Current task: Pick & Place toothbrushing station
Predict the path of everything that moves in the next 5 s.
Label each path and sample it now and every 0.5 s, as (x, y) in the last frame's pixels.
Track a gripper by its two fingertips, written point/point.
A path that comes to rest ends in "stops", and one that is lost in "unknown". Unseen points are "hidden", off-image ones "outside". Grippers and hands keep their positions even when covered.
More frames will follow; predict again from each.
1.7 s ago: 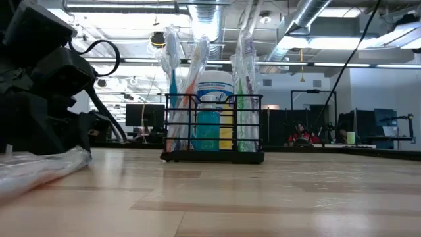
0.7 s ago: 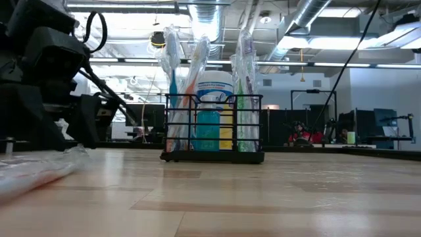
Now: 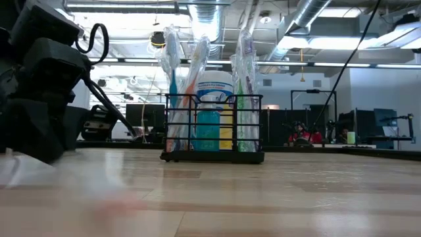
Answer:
orange toothbrush in clear wrapper: (89, 186) (39, 146) (57, 82) (95, 47) (134, 16) (166, 1) (176, 1) (193, 0) hidden (199, 4) (217, 8)
robot's left gripper: (71, 167)/(67, 167) (78, 139)/(78, 139) (114, 56)/(114, 56) (127, 12)/(127, 12) outside outside outside outside outside outside outside

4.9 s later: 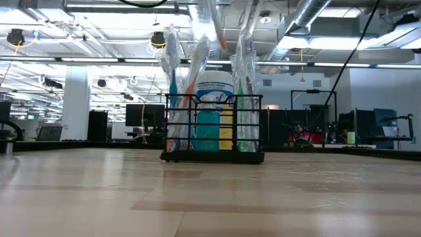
orange toothbrush in clear wrapper: (212, 7) (231, 13) (250, 20) (255, 31) (252, 45) (250, 50) (255, 60) (259, 71) (259, 84) (255, 97) (255, 97)
purple toothbrush in clear wrapper: (250, 92) (250, 92) (250, 92) (249, 92) (246, 94) (243, 94) stops
robot's left gripper: outside outside outside outside outside (160, 1)/outside stops
robot's right gripper: outside outside outside (250, 4)/(250, 4) (240, 20)/(240, 20) (238, 16)/(238, 16) (251, 22)/(251, 22) (260, 37)/(260, 37) (259, 50)/(259, 50) (251, 64)/(251, 66) (251, 65)/(252, 68)

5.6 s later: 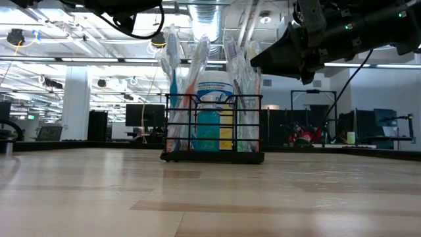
robot's left gripper: (161, 0)/outside (161, 0)/outside outside outside (155, 3)/(154, 1) (128, 32)/(127, 30) (118, 44)/(118, 43) (113, 55)/(112, 54) (107, 53)/(106, 51) (109, 60)/(107, 58) (110, 76)/(109, 75)
robot's right gripper: (251, 64)/(253, 69) (258, 43)/(261, 50) (275, 31)/(275, 36) (287, 20)/(285, 27) (284, 24)/(282, 29) (304, 37)/(303, 41) (320, 50)/(318, 54) (327, 55)/(326, 59) (327, 58)/(326, 61) (328, 73)/(328, 78) (328, 73)/(328, 77)

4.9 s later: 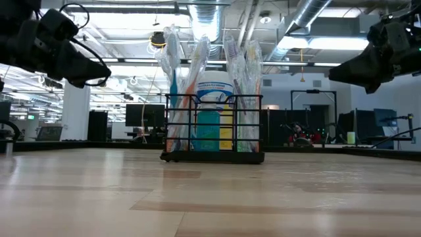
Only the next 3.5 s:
robot's left gripper: (110, 73)/(109, 72) (110, 84)/(109, 83) (111, 85)/(109, 84) (111, 83)/(110, 82) (111, 61)/(110, 60) (109, 44)/(108, 42) stops

